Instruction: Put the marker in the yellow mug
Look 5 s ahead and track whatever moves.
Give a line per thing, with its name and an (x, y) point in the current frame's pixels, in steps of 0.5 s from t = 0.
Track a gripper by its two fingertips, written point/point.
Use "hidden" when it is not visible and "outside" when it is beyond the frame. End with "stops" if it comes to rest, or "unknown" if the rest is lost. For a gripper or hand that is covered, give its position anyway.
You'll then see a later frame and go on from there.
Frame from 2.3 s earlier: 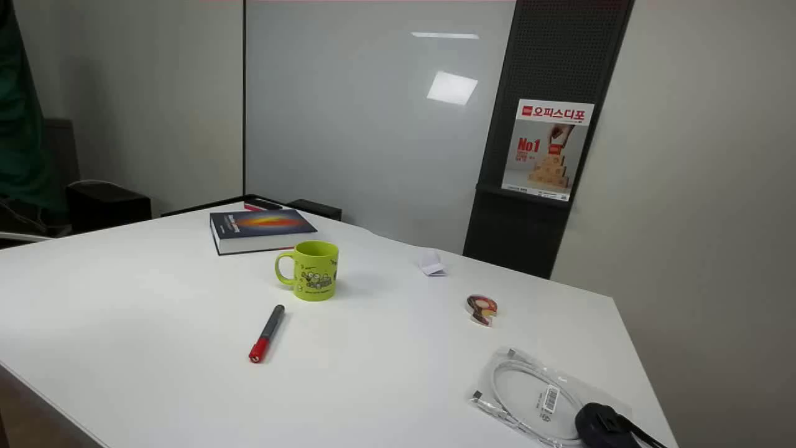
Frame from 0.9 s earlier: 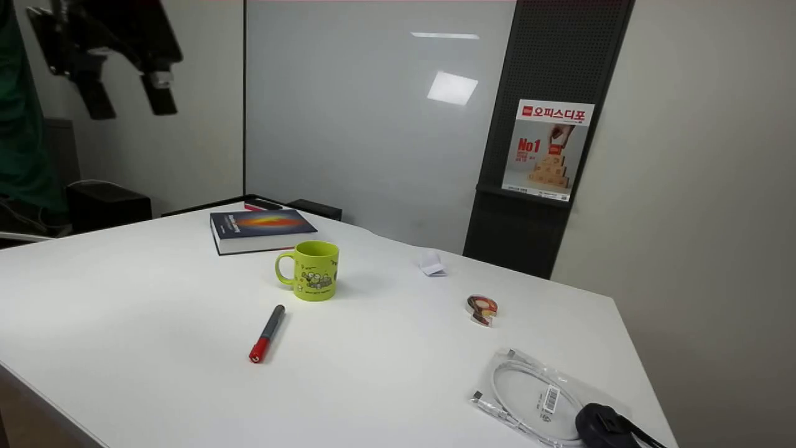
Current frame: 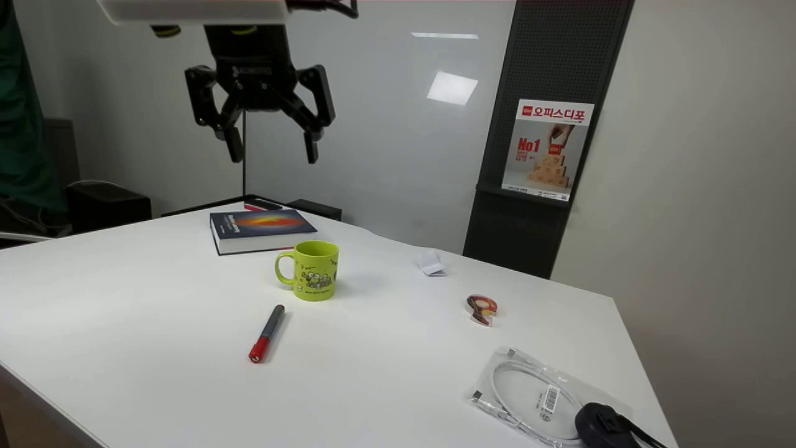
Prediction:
gripper: (310, 158)/(242, 158) (311, 197)/(245, 194) (300, 234)/(236, 230) (311, 248)/(248, 249) (290, 274)/(231, 275) (336, 268)/(282, 273) (307, 296)/(256, 295) (289, 308)/(236, 307) (297, 322)/(241, 321) (292, 338)/(260, 337) (277, 330)/(264, 330)

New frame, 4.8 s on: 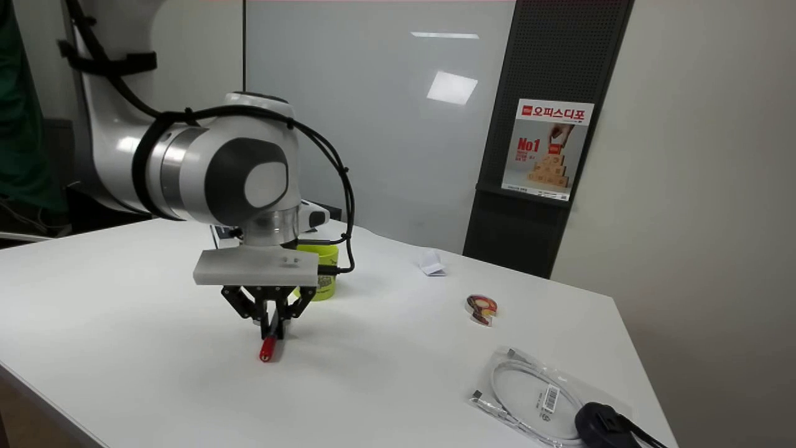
grey marker with red cap: (272, 332) (267, 280) (263, 212) (267, 193) (275, 191) (289, 222) (304, 235) (289, 225) (271, 223) (288, 224) (297, 229)
gripper: (282, 333)/(268, 334) (275, 306)/(261, 307) (262, 220)/(249, 217) (283, 183)/(271, 178) (285, 196)/(274, 191) (289, 230)/(278, 225) (311, 242)/(300, 239) (298, 233)/(288, 229) (274, 233)/(264, 227) (295, 232)/(286, 226) (303, 239)/(294, 233)

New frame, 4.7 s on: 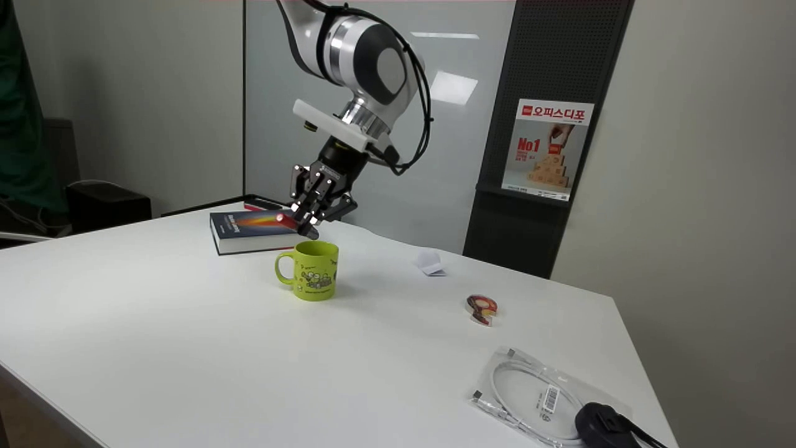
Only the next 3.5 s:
grey marker with red cap: (297, 227) (297, 232) (297, 238) (304, 241) (308, 242) (310, 243) (310, 243) (312, 264)
gripper: (301, 236)/(292, 230) (302, 240)/(294, 234) (297, 248)/(290, 241) (307, 249)/(300, 242) (309, 249)/(301, 243) (309, 249)/(302, 242) (309, 246)/(301, 239) (318, 243)/(295, 224)

